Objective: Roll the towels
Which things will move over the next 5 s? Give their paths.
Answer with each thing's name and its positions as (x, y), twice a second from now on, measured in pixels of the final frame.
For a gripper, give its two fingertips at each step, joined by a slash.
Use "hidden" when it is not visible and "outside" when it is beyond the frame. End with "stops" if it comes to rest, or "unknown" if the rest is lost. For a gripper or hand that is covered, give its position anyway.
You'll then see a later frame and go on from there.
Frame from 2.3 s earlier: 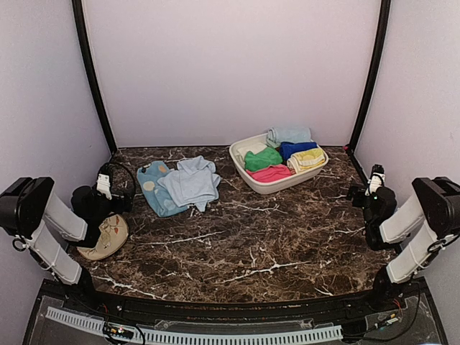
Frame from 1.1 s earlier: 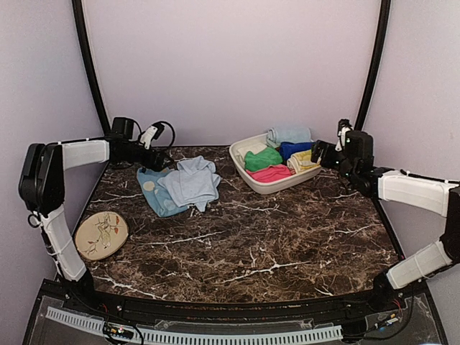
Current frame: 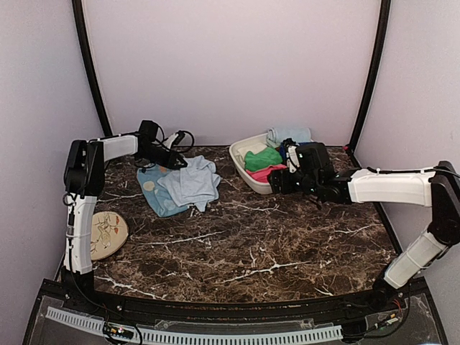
large light blue towel: (190, 183) (191, 180) (194, 179) (193, 183) (193, 194) (194, 202) stops
robot's left gripper: (186, 165)/(187, 166) (195, 157)/(196, 157) (203, 136)/(204, 136) (199, 151)/(199, 152) (193, 156)/(194, 158) (176, 187)/(181, 200) (147, 182)/(158, 188) (143, 180)/(153, 189) (172, 217)/(176, 234) (166, 207)/(174, 224) (159, 204)/(167, 220)
robot's right gripper: (268, 177)/(291, 173) (257, 173)/(280, 167) (219, 188)/(246, 171) (203, 178)/(228, 162) (206, 160)/(206, 160) (223, 149)/(223, 148) (199, 204)/(218, 187) (195, 227)/(198, 223) (219, 197)/(219, 197) (207, 207)/(221, 200) (198, 222)/(199, 221)

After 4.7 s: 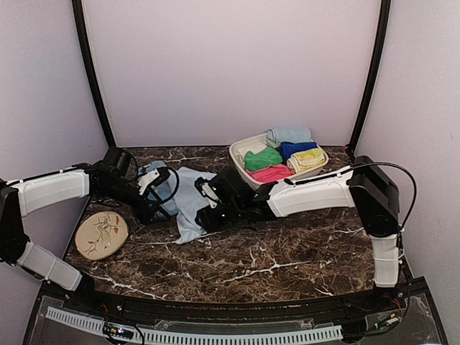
large light blue towel: (195, 201) (195, 201) (195, 200) (199, 199) (200, 198) (209, 171) (214, 145) (222, 128) (237, 127) (244, 141) (228, 180)
robot's left gripper: (162, 202)/(170, 219) (161, 207)/(167, 223) (180, 228)/(183, 245) (187, 217)/(193, 236) (189, 227)/(193, 238) (193, 216)/(193, 217) (179, 103)/(179, 104) (164, 62)/(164, 62) (161, 49)/(161, 50) (200, 63)/(200, 64) (144, 144)/(144, 145)
robot's right gripper: (197, 221)/(211, 213) (200, 219)/(201, 219) (220, 197)/(221, 197) (239, 200)/(240, 200) (240, 193)/(240, 193) (251, 180)/(252, 180) (266, 124)/(267, 124) (288, 66)/(288, 66) (314, 42)/(315, 42) (340, 24)/(341, 24) (235, 93)/(236, 93)

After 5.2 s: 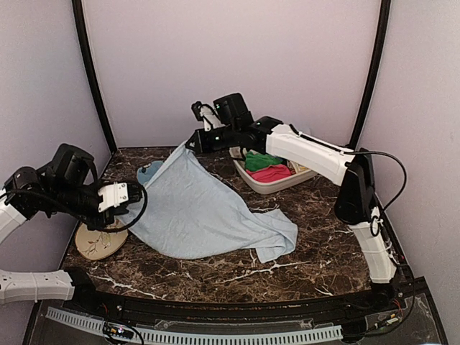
large light blue towel: (203, 216) (209, 215) (213, 222) (212, 221) (212, 221) (209, 217) (193, 205) (177, 195) (171, 193) stops
robot's left gripper: (127, 212)/(127, 213) (124, 194)/(132, 225) (154, 160)/(168, 183) (165, 164)/(169, 188) (166, 172)/(167, 179) (164, 169)/(164, 170) (145, 141)/(146, 142) (123, 129)/(124, 130) (123, 133)/(124, 134) (121, 130)/(122, 131) (119, 126)/(120, 127)
robot's right gripper: (190, 143)/(190, 143) (189, 152)/(190, 152) (175, 174)/(176, 174) (169, 172)/(169, 172) (167, 174)/(168, 174) (186, 164)/(196, 165) (270, 224)/(288, 223) (257, 234)/(274, 232) (217, 212)/(234, 209) (224, 220)/(239, 215) (239, 214)/(240, 214)

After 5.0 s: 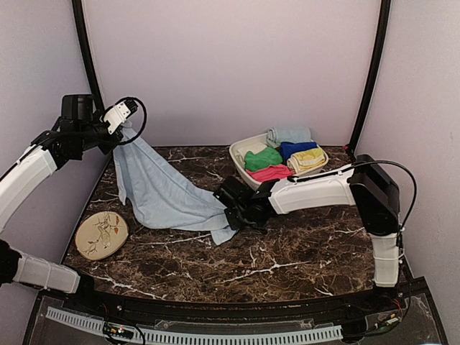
large light blue towel: (169, 193) (184, 205) (199, 217) (212, 227) (213, 227) (213, 228) (214, 228) (216, 229) stops
robot's left gripper: (119, 126)/(120, 127) (92, 97)/(93, 98) (67, 121)/(67, 123) (121, 183)/(122, 184) (128, 185)/(128, 186) (124, 188)/(125, 189) (123, 189)/(123, 190) (127, 190)/(127, 191) (124, 179)/(133, 191) (127, 179)/(135, 189) (127, 196)/(135, 204)
robot's right gripper: (239, 214)/(240, 214) (287, 166)/(288, 166) (338, 140)/(339, 140) (304, 186)/(305, 185) (285, 188)/(287, 188) (289, 195)/(304, 191) (297, 233)/(304, 232) (302, 255)/(313, 255) (314, 189)/(328, 192) (305, 191)/(318, 193) (302, 194)/(315, 196)

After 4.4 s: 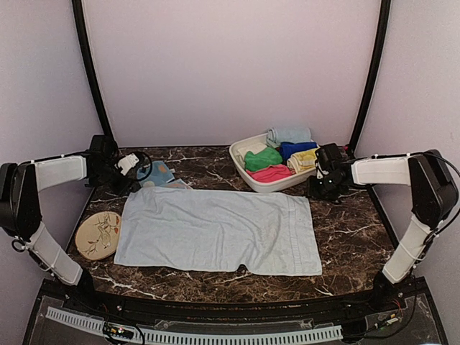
large light blue towel: (218, 231) (218, 231) (219, 230) (221, 228) (230, 225) (231, 230) (231, 236) (232, 242) (233, 243) (237, 242) (241, 241)
robot's left gripper: (127, 179)/(135, 189) (127, 196)/(135, 204) (130, 197)/(136, 202) (132, 190)/(133, 191) (133, 192)/(134, 193) (136, 179)/(137, 180) (129, 201)/(130, 202) (126, 219)/(127, 220) (121, 229)/(125, 237) (122, 218)/(128, 236) (134, 226)/(140, 242)
robot's right gripper: (306, 193)/(319, 194) (302, 194)/(316, 196) (299, 198)/(307, 199) (310, 189)/(310, 189) (332, 180)/(333, 180) (336, 178)/(337, 178) (343, 207)/(344, 207) (348, 224)/(348, 224) (346, 235)/(353, 239) (336, 226)/(348, 231) (309, 230)/(319, 234)

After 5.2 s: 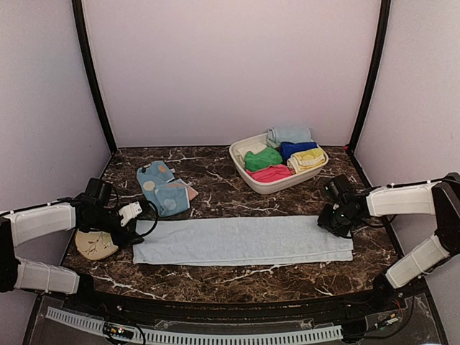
large light blue towel: (243, 240) (248, 239) (254, 239) (255, 239) (255, 239) (255, 239) (254, 239) (265, 236) (279, 232) (260, 233) (245, 232)
robot's left gripper: (136, 223)/(143, 241) (148, 216)/(155, 233) (148, 226)/(156, 242) (147, 219)/(155, 236) (146, 218)/(154, 235) (145, 219)/(155, 237) (144, 210)/(154, 230) (144, 213)/(153, 232) (142, 213)/(151, 233) (141, 212)/(151, 231) (132, 207)/(144, 223)
robot's right gripper: (321, 223)/(330, 228) (330, 206)/(344, 213) (348, 215)/(362, 223) (345, 208)/(349, 211) (343, 212)/(353, 218) (348, 224)/(363, 233) (347, 225)/(354, 229) (349, 216)/(350, 217) (372, 201)/(373, 201) (322, 197)/(323, 198) (248, 200)/(249, 200)

